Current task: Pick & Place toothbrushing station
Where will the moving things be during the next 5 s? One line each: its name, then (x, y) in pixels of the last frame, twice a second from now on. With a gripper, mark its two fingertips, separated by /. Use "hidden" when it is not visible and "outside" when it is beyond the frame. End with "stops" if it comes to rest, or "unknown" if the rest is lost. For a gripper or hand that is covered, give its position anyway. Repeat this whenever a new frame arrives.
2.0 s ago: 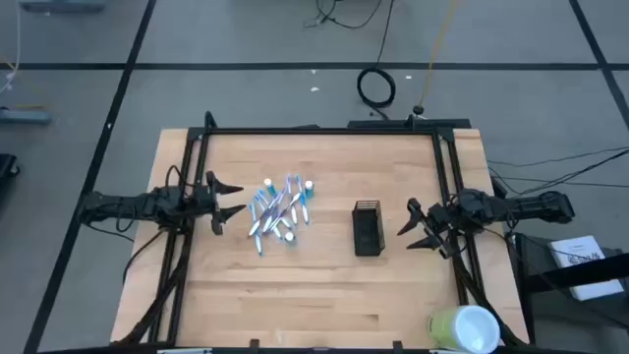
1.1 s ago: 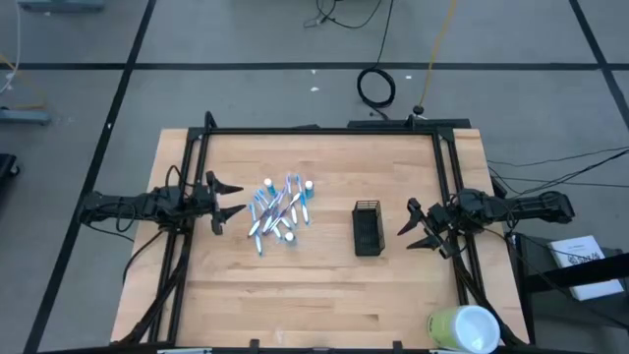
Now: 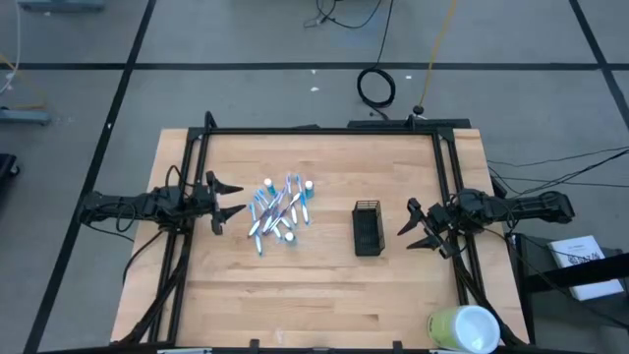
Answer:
robot's left gripper: (244, 190)/(247, 206) (244, 190)/(247, 206) (244, 190)/(247, 206) (244, 190)/(247, 206) (244, 189)/(247, 206) (242, 185)/(243, 199) (241, 180)/(248, 191) (246, 186)/(255, 199) (250, 185)/(261, 198) (263, 184)/(275, 198) (265, 178)/(278, 192)

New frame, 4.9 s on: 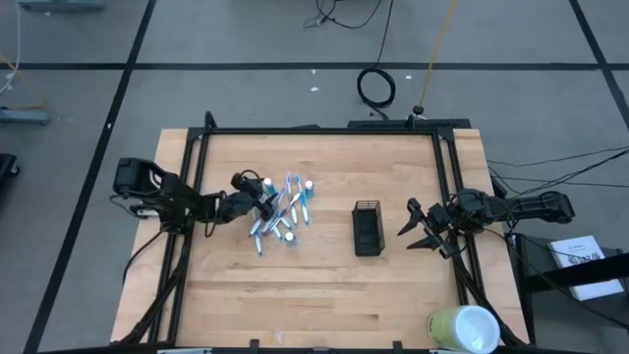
blue bottle with white cap: (270, 188) (269, 187) (269, 186) (273, 187) (297, 207) (323, 231) (337, 237) (337, 231) (338, 228) stops
robot's left gripper: (265, 180)/(278, 193) (265, 177)/(277, 188) (273, 179)/(278, 185) (285, 180)/(288, 186) (314, 204)/(315, 211) (339, 227)/(339, 234) (349, 233)/(349, 241) (348, 225)/(349, 233) stops
robot's right gripper: (404, 249)/(396, 238) (404, 249)/(396, 238) (404, 249)/(396, 238) (404, 249)/(396, 238) (402, 247)/(395, 236) (413, 234)/(405, 221) (410, 231)/(402, 218) (372, 217)/(373, 205) (342, 230)/(344, 215) (336, 232)/(338, 219) (336, 225)/(337, 219)

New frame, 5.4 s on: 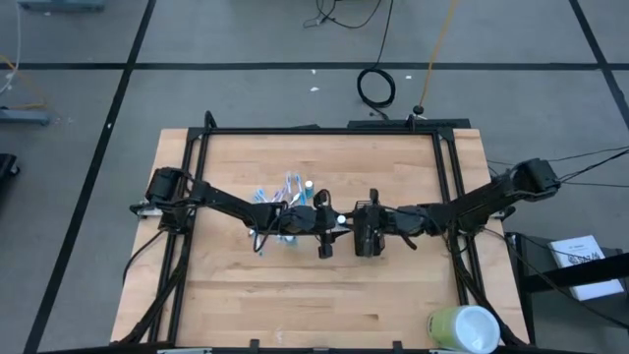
blue bottle with white cap: (340, 223) (357, 214) (366, 220) stops
robot's left gripper: (347, 223)/(348, 236) (345, 222)/(346, 241) (344, 219)/(346, 239) (345, 219)/(347, 238) (345, 218)/(347, 237) (345, 218)/(347, 237) (343, 217)/(345, 236) (305, 191)/(312, 208) (277, 223)/(282, 240) (280, 235)/(284, 252) (292, 233)/(297, 250)
robot's right gripper: (341, 218)/(342, 212) (358, 209)/(359, 204) (367, 219)/(369, 213) (369, 221)/(370, 217) (366, 222)/(367, 218) (365, 225)/(368, 215) (366, 224)/(368, 213) (374, 214)/(377, 201) stops

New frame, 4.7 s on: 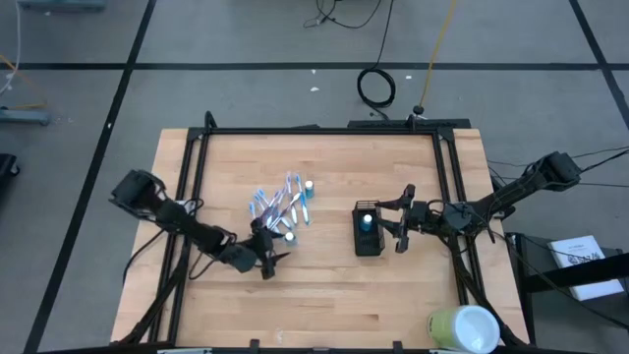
blue bottle with white cap: (290, 239) (290, 239) (290, 239) (295, 238) (317, 241) (330, 242) (331, 241) (331, 239) (331, 239) (353, 214) (370, 223)
robot's left gripper: (286, 236)/(290, 253) (292, 233)/(297, 249) (292, 235)/(296, 247) (296, 236)/(298, 241) (323, 241)/(324, 248) (331, 241)/(331, 248) (330, 238)/(330, 244) (331, 238)/(332, 244) (332, 239)/(332, 251) (329, 232)/(328, 256) (320, 216)/(323, 240)
robot's right gripper: (373, 217)/(375, 204) (373, 217)/(375, 205) (372, 217)/(375, 205) (371, 220)/(373, 207) (350, 234)/(351, 220) (335, 247)/(334, 234) (330, 242)/(330, 229) (330, 239)/(330, 231) (330, 237)/(330, 231) (353, 215)/(354, 209) (376, 219)/(378, 213)

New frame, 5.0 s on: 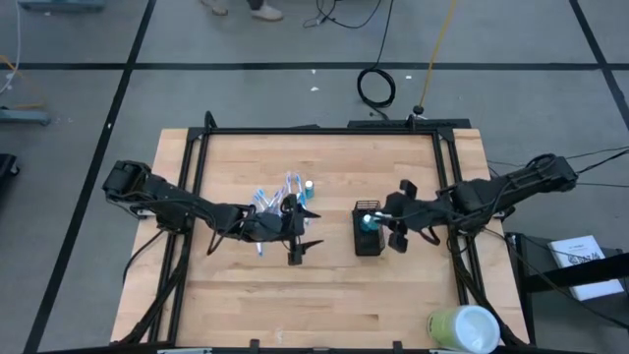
blue bottle with white cap: (370, 223) (370, 227) (370, 230) (369, 231) (369, 232) (370, 234) stops
blue bottle with white cap: (309, 190) (309, 190) (309, 190) (309, 190) (309, 190) (309, 190) (309, 190) (309, 190) (309, 190) (311, 190) (325, 188)
robot's left gripper: (320, 216)/(323, 240) (319, 214)/(322, 237) (319, 214)/(322, 236) (319, 213)/(322, 235) (319, 213)/(322, 235) (319, 213)/(322, 235) (320, 211)/(323, 233) (304, 192)/(313, 211) (288, 187)/(301, 199) (304, 190)/(314, 205) (309, 189)/(320, 203)
robot's right gripper: (376, 219)/(378, 213) (373, 224)/(375, 219) (371, 229)/(373, 224) (372, 231)/(373, 226) (370, 234)/(372, 227) (371, 236)/(373, 227) (368, 233)/(368, 224) (365, 221)/(365, 210) (359, 220)/(359, 209) stops

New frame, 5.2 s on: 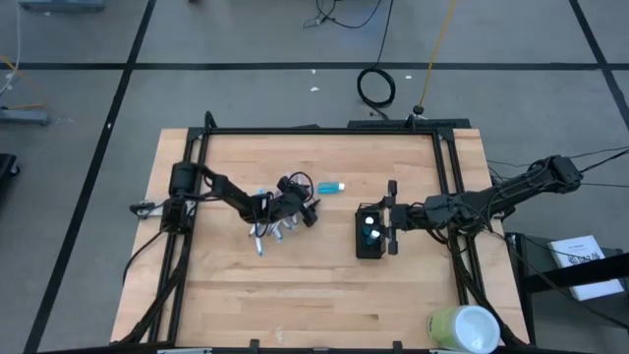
blue bottle with white cap: (330, 188) (331, 186) (331, 187) (331, 187) (332, 188) (327, 208) (321, 228) (320, 235) (319, 238) stops
robot's left gripper: (309, 187)/(319, 200) (314, 185)/(317, 196) (325, 181)/(327, 199) (324, 183)/(326, 197) (324, 187)/(325, 194) (328, 197)/(328, 205) (320, 227)/(315, 236) (318, 237)/(313, 245) (318, 238)/(313, 246) (317, 240)/(313, 247) (316, 243)/(313, 250)
robot's right gripper: (358, 222)/(358, 211) (358, 222)/(358, 211) (358, 223)/(358, 212) (358, 223)/(358, 212) (358, 223)/(358, 212) (365, 227)/(364, 216) (350, 236)/(349, 224) (333, 244)/(332, 227) (330, 243)/(329, 230) stops

